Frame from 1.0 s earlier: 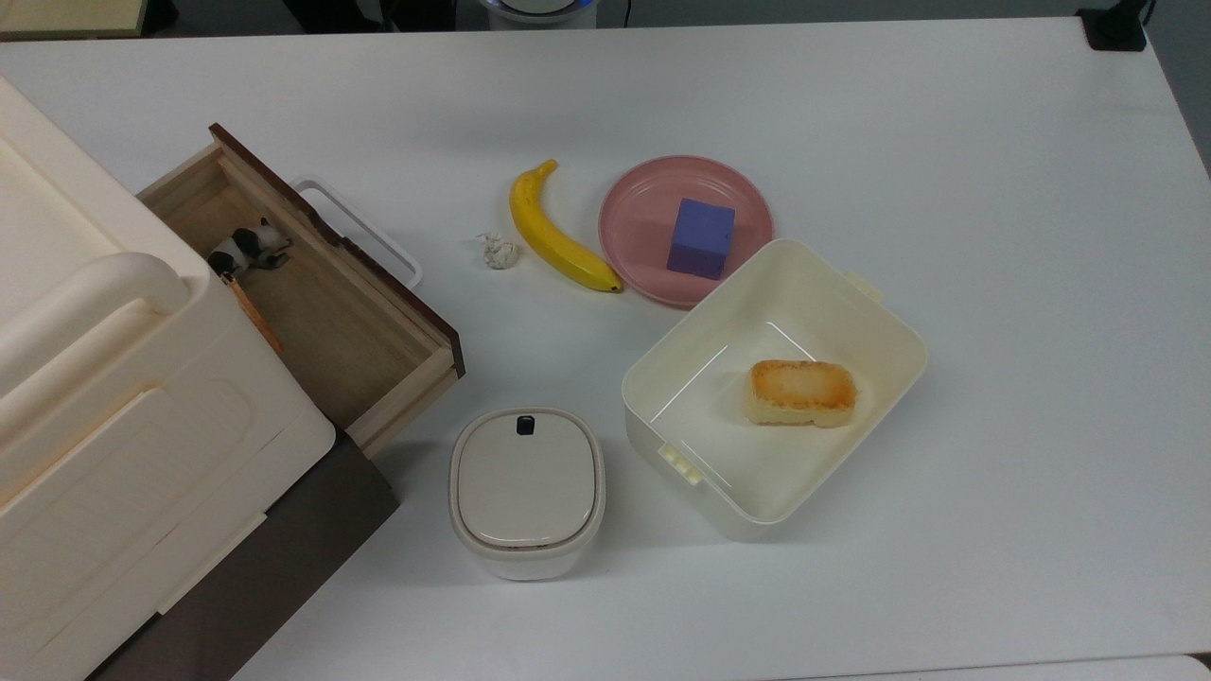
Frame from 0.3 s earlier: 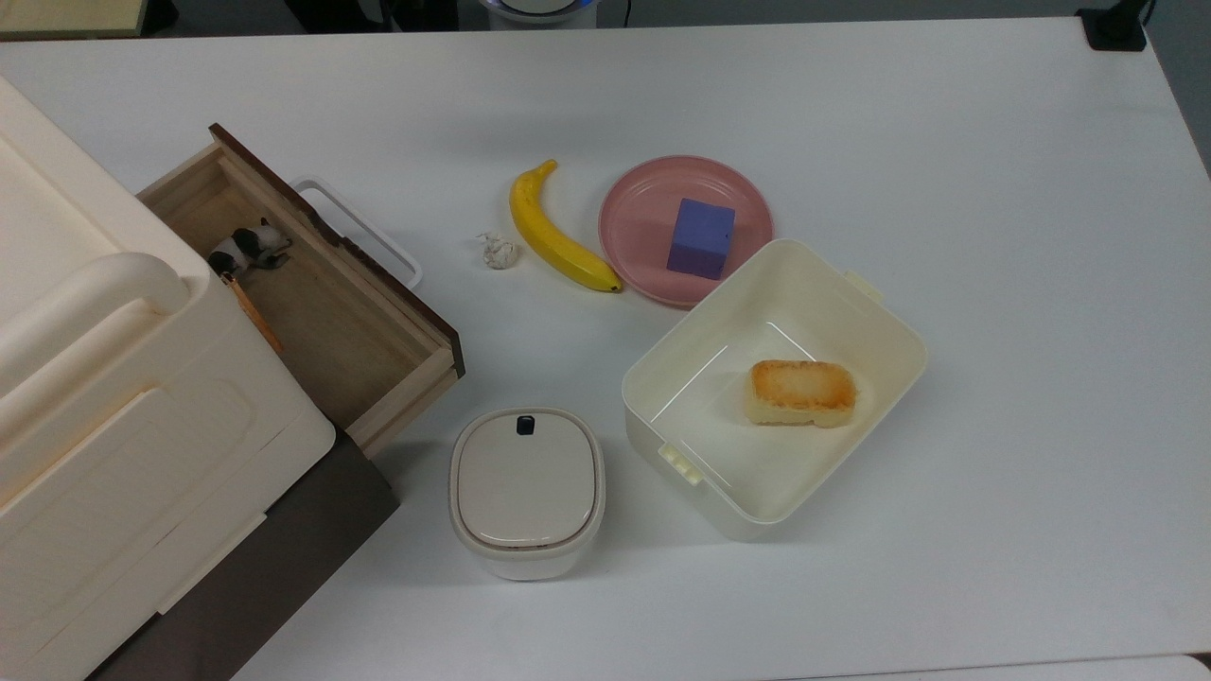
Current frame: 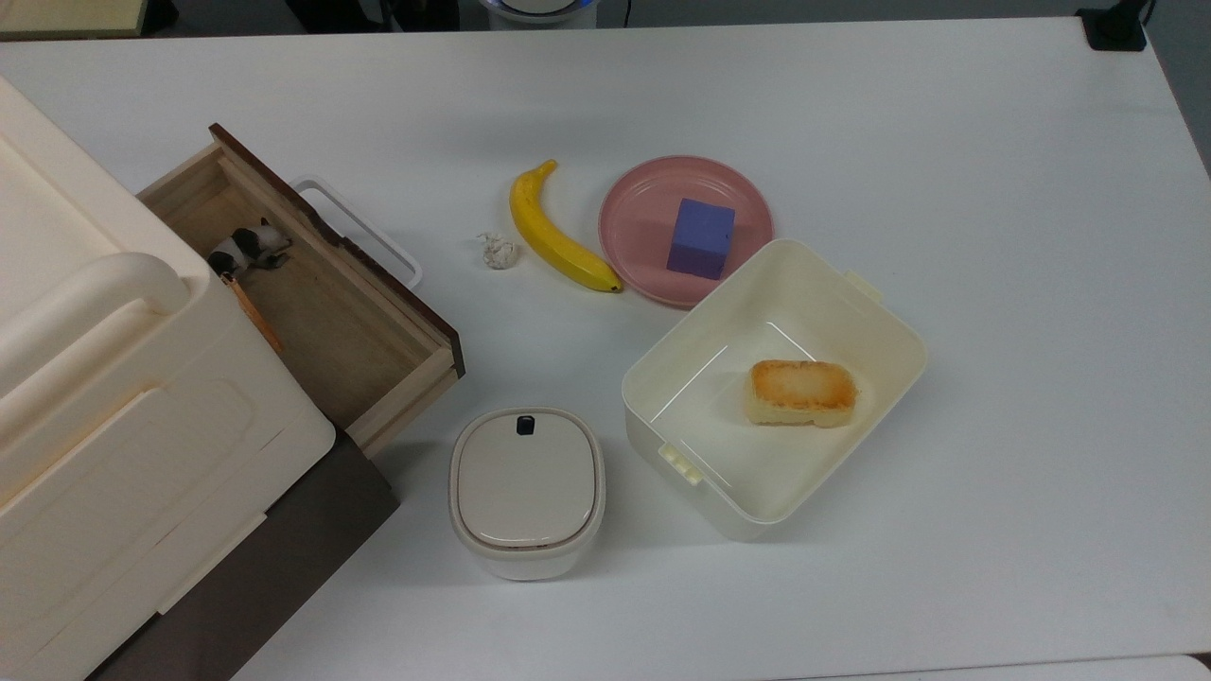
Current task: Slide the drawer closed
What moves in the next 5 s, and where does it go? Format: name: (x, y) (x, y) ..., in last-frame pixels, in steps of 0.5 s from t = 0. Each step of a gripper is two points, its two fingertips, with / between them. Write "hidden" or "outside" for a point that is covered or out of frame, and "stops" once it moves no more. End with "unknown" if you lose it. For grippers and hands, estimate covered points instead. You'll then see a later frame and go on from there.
wooden drawer with white handle: (284, 299) (284, 299) (284, 299) (284, 299) (284, 299) (284, 299) (259, 315) (220, 341) (180, 368) (156, 385) (154, 386)
toy panda: (248, 248) (248, 248) (248, 248) (248, 248) (248, 248) (248, 248) (226, 262) hidden hidden hidden hidden
gripper: outside/(414, 6) outside/(421, 7) (334, 30)/(429, 40) (368, 74)/(418, 85) (405, 130)/(406, 130) (392, 210)/(392, 210) (362, 255)/(363, 255) (317, 278)/(318, 279) (276, 282)/(277, 282) (237, 281)/(237, 281) (231, 262)/(231, 263)

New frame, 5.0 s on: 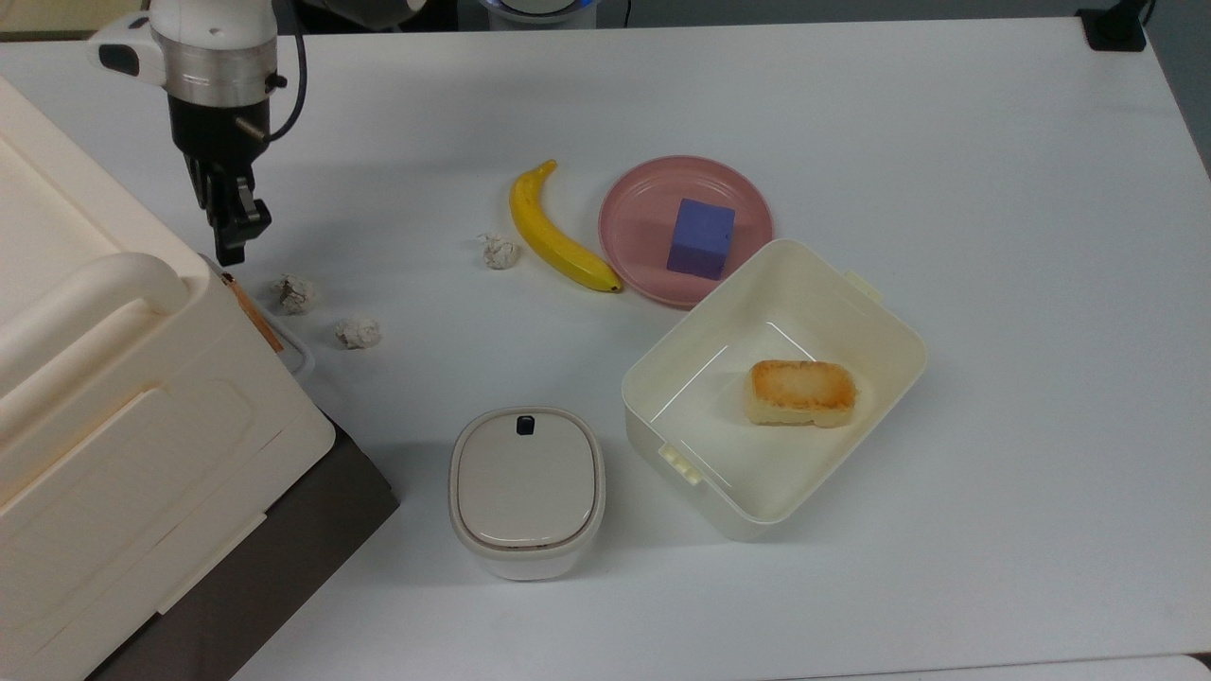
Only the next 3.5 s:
gripper: (232, 258)/(232, 259) (282, 196)/(282, 196) (327, 84)/(327, 85) (361, 19)/(364, 20) (316, 4)/(402, 24) outside/(389, 6) (341, 29)/(447, 42) (334, 33)/(440, 48)

